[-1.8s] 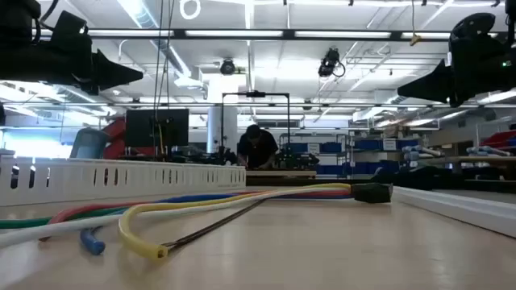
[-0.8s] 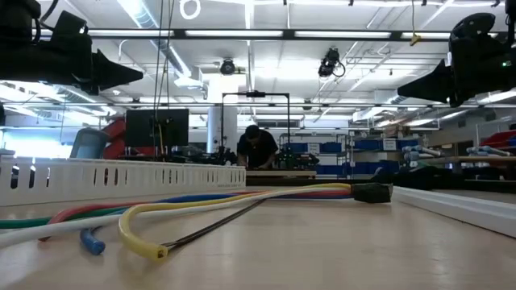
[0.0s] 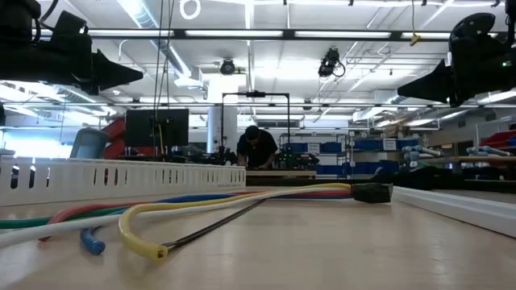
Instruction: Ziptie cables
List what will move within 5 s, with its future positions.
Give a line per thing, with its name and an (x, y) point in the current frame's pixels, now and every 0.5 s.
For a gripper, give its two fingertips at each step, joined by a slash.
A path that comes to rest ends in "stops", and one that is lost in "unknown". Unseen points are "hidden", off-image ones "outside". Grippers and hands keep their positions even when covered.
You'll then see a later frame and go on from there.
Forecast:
black zip tie: (219, 223) (219, 223) (219, 223) (219, 223) (219, 223) (219, 223) (219, 223) (219, 223) (219, 223) (241, 222) (291, 219)
robot's left gripper: (143, 76)/(143, 76) (143, 76)/(143, 76) (143, 76)/(143, 76) (143, 74)/(143, 73) (143, 70)/(143, 70) (142, 67)/(143, 66) (143, 66)/(143, 66) stops
robot's right gripper: (398, 89)/(398, 89) (398, 89)/(398, 89) (398, 89)/(398, 89) (398, 89)/(398, 89) (397, 83)/(397, 83) (389, 93)/(389, 93) (331, 111)/(331, 111) (270, 117)/(272, 118) (263, 152)/(272, 157) (272, 179)/(280, 183) (255, 201)/(261, 201)

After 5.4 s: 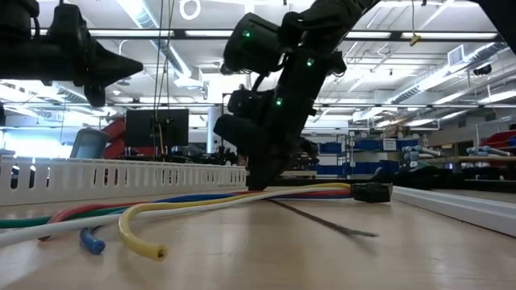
black zip tie: (314, 217) (320, 217) (326, 216) (318, 213) (265, 210) hidden hidden hidden hidden hidden hidden
robot's left gripper: (143, 70)/(143, 69) (140, 90)/(140, 89) (142, 100)/(141, 99) (141, 97)/(140, 95) (152, 96)/(151, 94) (187, 96)/(187, 95) (255, 82)/(255, 81) (270, 122)/(271, 121) (312, 160)/(314, 160) (311, 179)/(319, 180) (323, 195)/(325, 195)
robot's right gripper: (251, 193)/(251, 193) (242, 159)/(242, 159) (242, 171)/(250, 173) (251, 197)/(254, 197) (249, 185)/(249, 185) (284, 98)/(284, 98) (338, 50)/(338, 50) (376, 129)/(376, 129) (381, 135)/(381, 135) (387, 136)/(387, 136) (392, 137)/(392, 137)

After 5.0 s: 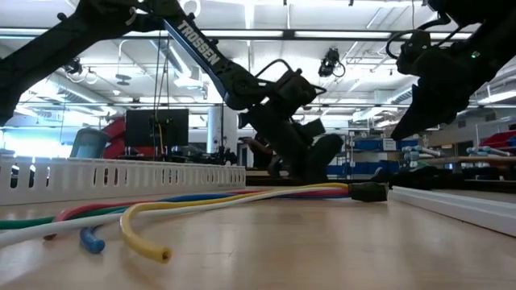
black zip tie: hidden hidden hidden hidden (282, 188) (283, 178) (264, 118) (266, 115) (274, 128) (282, 141) (293, 134)
robot's left gripper: (323, 195)/(325, 195) (322, 161)/(322, 161) (317, 165)/(321, 165) (313, 178)/(322, 178) (318, 196)/(318, 196) (327, 155)/(327, 155) (303, 92)/(303, 92) (253, 59)/(253, 59) (279, 36)/(279, 36) (296, 90)/(296, 90) (310, 71)/(310, 71)
robot's right gripper: (392, 137)/(392, 137) (391, 135)/(391, 135) (391, 136)/(391, 136) (392, 136)/(392, 136) (391, 136)/(391, 136) (395, 135)/(395, 135) (425, 166)/(425, 166) (387, 123)/(387, 123) (360, 99)/(360, 99) (347, 100)/(347, 100) (322, 88)/(324, 95)

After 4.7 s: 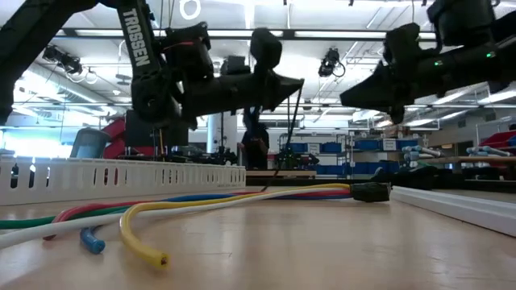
black zip tie: (289, 136) (295, 133) (296, 133) (298, 133) (274, 133) (272, 134) (270, 135) (268, 136) (266, 138) stops
robot's left gripper: (304, 80)/(304, 80) (312, 74)/(312, 74) (312, 75)/(312, 75) (312, 75)/(312, 75) (319, 72)/(320, 64) (314, 83)/(312, 75) (316, 94)/(316, 89) (319, 89)/(320, 85) (324, 83)/(325, 78) (325, 87)/(326, 82) (329, 82)/(330, 81)
robot's right gripper: (339, 96)/(340, 100) (309, 84)/(310, 91) (306, 85)/(307, 90) (306, 87)/(306, 87) (306, 86)/(306, 86) (307, 88)/(307, 88) (308, 96)/(308, 96) stops

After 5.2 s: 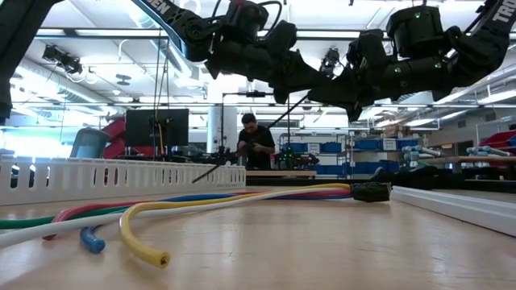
black zip tie: (261, 133) (258, 131) (231, 126) (223, 95) (256, 87) (261, 127) (256, 145) (259, 144) (261, 141) (265, 137) (270, 133)
robot's left gripper: (329, 83)/(329, 83) (319, 84)/(319, 84) (268, 82)/(268, 82) (240, 41)/(240, 41) (277, 50)/(277, 50) (285, 92)/(285, 92) (284, 107)/(284, 107) (298, 99)/(298, 99) (304, 87)/(304, 87) (310, 77)/(310, 77) (312, 74)/(312, 73)
robot's right gripper: (308, 94)/(308, 94) (311, 105)/(311, 108) (332, 128)/(331, 132) (353, 77)/(353, 77) (304, 81)/(304, 80) (295, 141)/(292, 134) (282, 141)/(277, 128) (255, 152)/(251, 142) (260, 165)/(254, 155) (260, 168)/(256, 160) (262, 165)/(262, 165)

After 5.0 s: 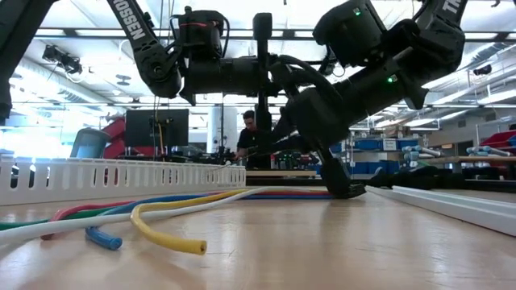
black zip tie: (270, 133) (274, 138) (272, 136) (268, 142) (259, 153) (251, 158) (249, 157) (260, 149) (267, 136) (271, 122) (267, 117)
robot's left gripper: (312, 74)/(312, 73) (307, 79)/(307, 79) (302, 86)/(302, 86) (297, 93)/(297, 93) (284, 115)/(284, 115) (284, 123)/(284, 123) (290, 116)/(290, 116) (296, 105)/(296, 105) (298, 98)/(298, 98) (281, 94)/(281, 94) (263, 88)/(263, 88)
robot's right gripper: (262, 165)/(262, 165) (280, 160)/(280, 160) (284, 136)/(284, 136) (285, 142)/(285, 142) (267, 159)/(265, 155) (256, 170)/(249, 156) (247, 178)/(239, 165) (243, 175)/(243, 175) (246, 159)/(246, 159) (263, 119)/(263, 119) (262, 112)/(262, 112)

